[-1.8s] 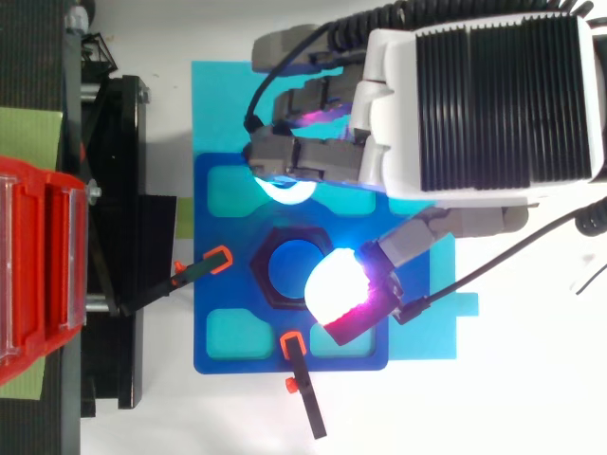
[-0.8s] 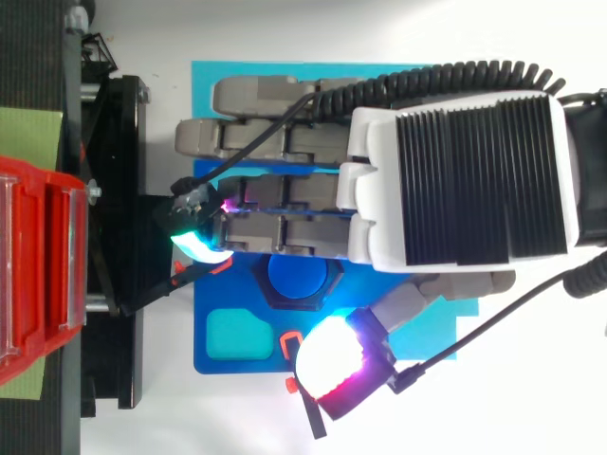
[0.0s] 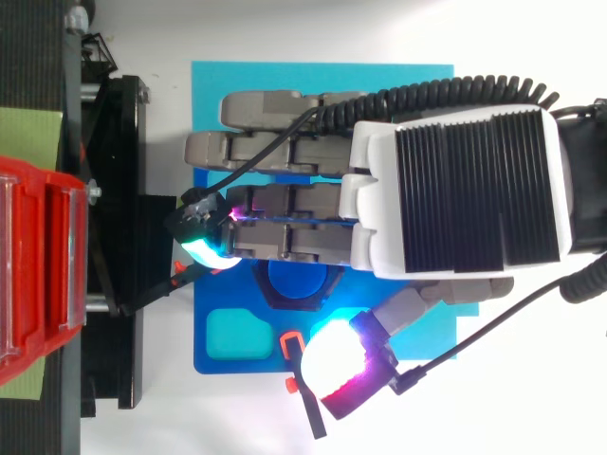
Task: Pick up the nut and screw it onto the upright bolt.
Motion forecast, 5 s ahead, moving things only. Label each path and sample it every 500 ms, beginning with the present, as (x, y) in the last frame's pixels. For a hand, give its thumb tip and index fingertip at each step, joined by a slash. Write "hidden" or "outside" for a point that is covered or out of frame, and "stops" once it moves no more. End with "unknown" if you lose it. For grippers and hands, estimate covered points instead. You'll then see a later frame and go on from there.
five-fingered robot hand: (320, 373)/(208, 251) (325, 362)/(218, 243) (331, 354)/(235, 237) (335, 342)/(252, 228) (339, 331)/(269, 220) (342, 319)/(285, 211) (347, 301)/(301, 189) (343, 306)/(292, 191) (334, 327)/(267, 210) (324, 347)/(242, 229) (321, 349)/(240, 233)

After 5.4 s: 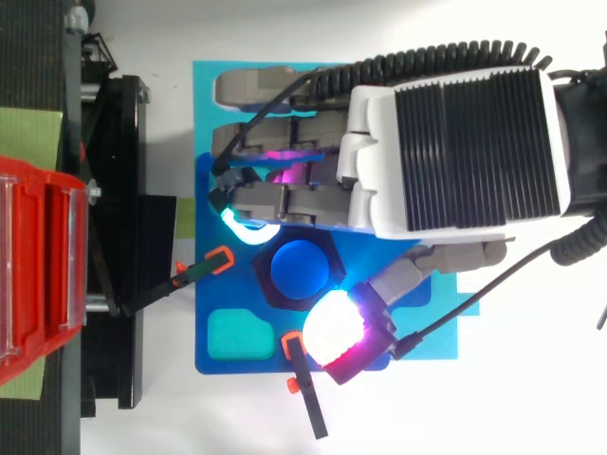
five-fingered robot hand: (322, 340)/(249, 227) (329, 319)/(259, 219) (340, 306)/(290, 206) (340, 298)/(281, 187) (340, 299)/(268, 184) (338, 320)/(266, 205) (339, 323)/(262, 208) (340, 322)/(247, 209) (342, 312)/(239, 198) (394, 289)/(275, 167) (501, 238)/(359, 116)

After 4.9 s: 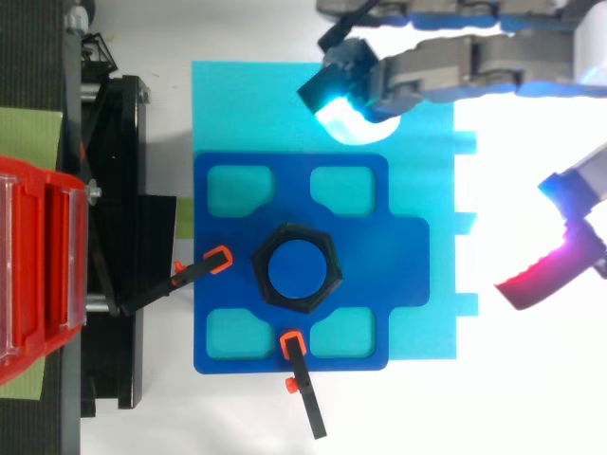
five-fingered robot hand: (496, 245)/(354, 121) (522, 210)/(382, 95) (503, 168)/(378, 88) (502, 159)/(379, 94) stops

